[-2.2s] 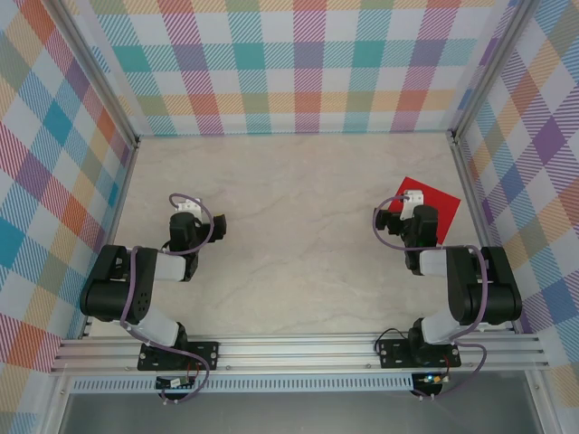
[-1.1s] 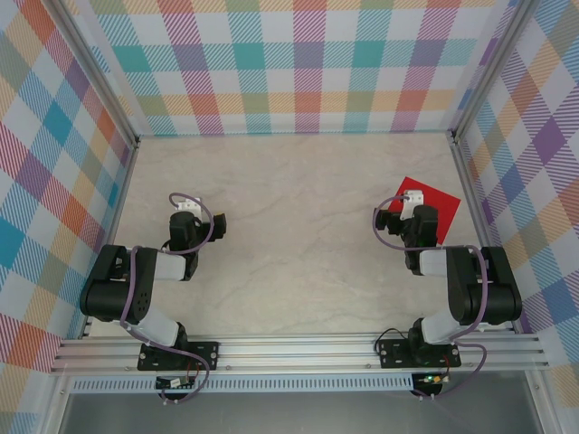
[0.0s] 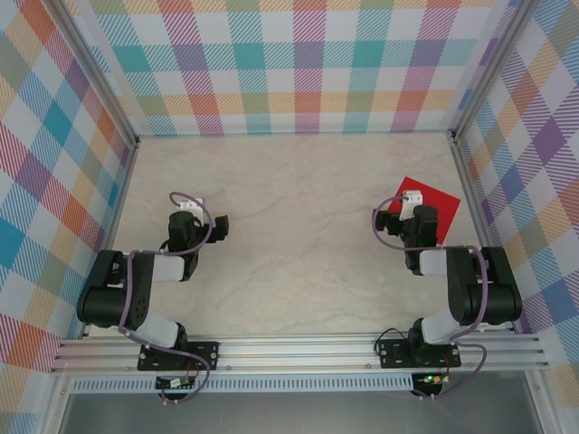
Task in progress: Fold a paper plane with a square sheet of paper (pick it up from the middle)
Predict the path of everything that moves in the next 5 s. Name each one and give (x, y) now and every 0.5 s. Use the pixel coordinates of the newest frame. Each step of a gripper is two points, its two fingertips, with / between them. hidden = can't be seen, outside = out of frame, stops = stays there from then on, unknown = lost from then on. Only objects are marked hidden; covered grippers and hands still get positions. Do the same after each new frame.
red square paper sheet: (422, 209) (422, 209) (422, 209) (422, 209) (413, 211) (383, 224) (363, 232) (353, 235) (340, 242) (332, 248) (329, 247)
left gripper: (222, 217)/(218, 238) (208, 203)/(206, 225) (189, 193)/(186, 218) (197, 200)/(185, 223) (203, 205)/(187, 228) (208, 209)/(191, 232) (210, 212)/(191, 234) (214, 215)/(192, 237) (219, 218)/(195, 240) (225, 221)/(199, 243) (243, 228)/(214, 250)
right gripper: (378, 213)/(387, 231) (381, 204)/(400, 222) (386, 197)/(416, 215) (381, 194)/(411, 213) (371, 200)/(400, 216) (339, 223)/(368, 232) (330, 230)/(360, 238) (331, 230)/(362, 238) (318, 242)/(350, 245) (312, 252)/(344, 253) (316, 247)/(350, 252)

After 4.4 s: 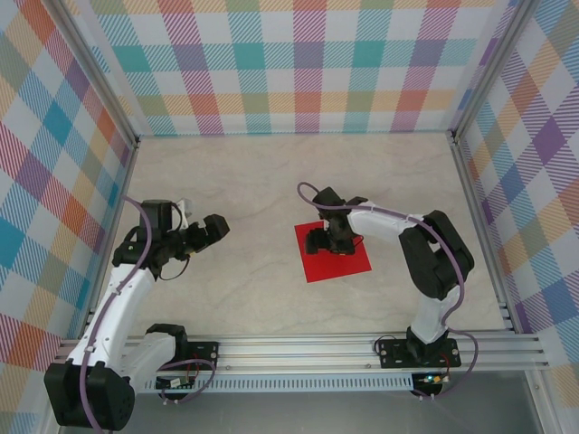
red square paper sheet: (332, 248) (329, 247) (326, 247) (326, 247) (326, 247) (326, 247) (326, 247) (326, 247) (325, 246) (324, 246) (317, 241)
left gripper: (223, 221)/(197, 242) (240, 227)/(212, 249) (258, 234)/(228, 256) stops
right gripper: (311, 252)/(343, 253) (316, 247)/(349, 252) (320, 242)/(356, 252) (313, 241)/(354, 247) (306, 245)/(348, 248) (305, 247)/(347, 250) (306, 247)/(347, 250) (306, 247)/(347, 250) (309, 247)/(344, 249) (313, 246)/(339, 248) (311, 240)/(329, 242)

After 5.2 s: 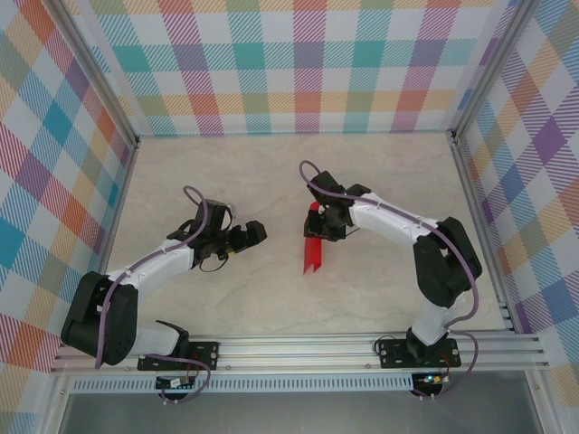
red square paper sheet: (313, 237) (300, 237) (291, 238) (292, 241) (292, 241) (295, 241) (298, 241) stops
left gripper: (261, 231)/(231, 254) (259, 228)/(229, 251) (257, 224)/(227, 246) (251, 217)/(225, 239) (247, 219)/(221, 242) (251, 223)/(224, 245) (257, 227)/(229, 249) (262, 230)/(235, 251) (263, 232)/(240, 248) (263, 233)/(246, 246) (266, 235)/(252, 244)
right gripper: (308, 236)/(324, 239) (300, 235)/(316, 241) (295, 236)/(310, 244) (298, 239)/(313, 246) (297, 238)/(315, 246) (300, 239)/(319, 245) (304, 240)/(323, 245) stops

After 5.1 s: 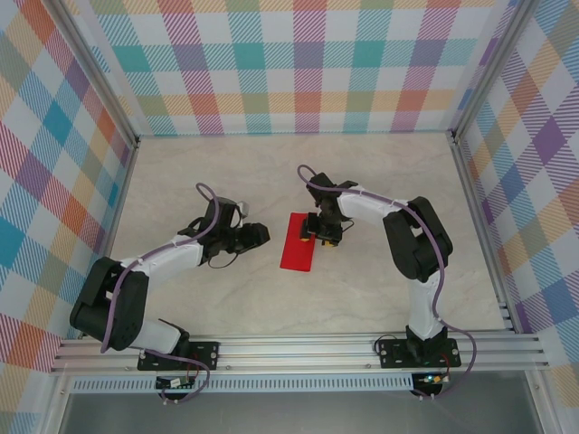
left gripper: (266, 235)/(253, 244) (270, 236)/(259, 243) (272, 236)/(264, 242) (275, 235)/(267, 241) (284, 235)/(278, 241) (290, 236)/(285, 241) stops
right gripper: (305, 240)/(327, 244) (305, 240)/(327, 244) (305, 241)/(327, 244) (305, 241)/(327, 244) (305, 241)/(327, 244) (305, 241)/(327, 244) (306, 240)/(326, 244) (310, 236)/(324, 241) (312, 236)/(321, 241) (311, 242)/(320, 248) (309, 249)/(318, 254)

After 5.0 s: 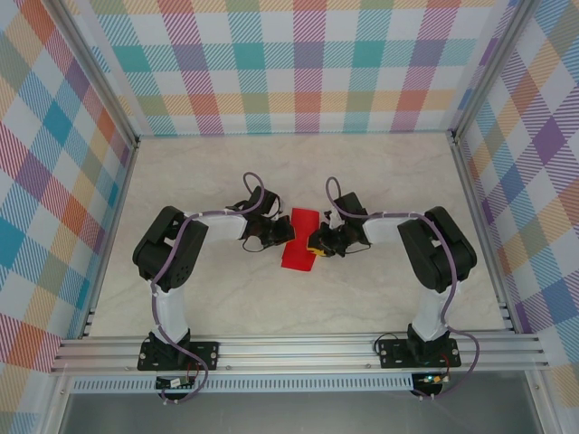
right gripper: (309, 249)/(318, 254) (310, 250)/(319, 256) (310, 258)/(319, 262) (310, 260)/(319, 265) (311, 266)/(319, 270) (309, 266)/(318, 271) (308, 267)/(316, 271) (310, 252)/(318, 256) (312, 236)/(320, 241) stops

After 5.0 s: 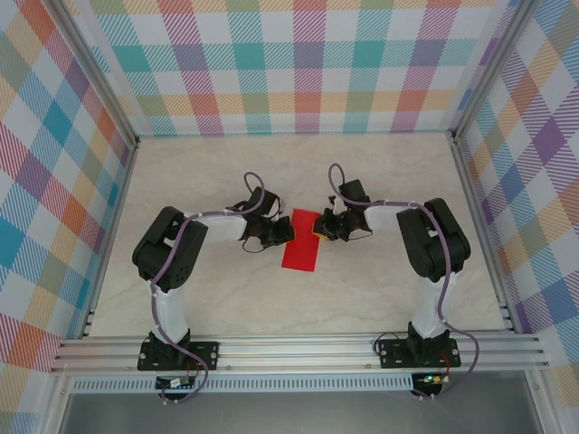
right gripper: (315, 233)/(323, 238) (314, 229)/(322, 233) (316, 223)/(324, 228) (317, 219)/(325, 224) (318, 216)/(325, 222) (318, 214)/(326, 219) (318, 213)/(326, 218) (318, 212)/(326, 218) (318, 218)/(326, 224) (317, 227)/(325, 232) (313, 240)/(321, 245)

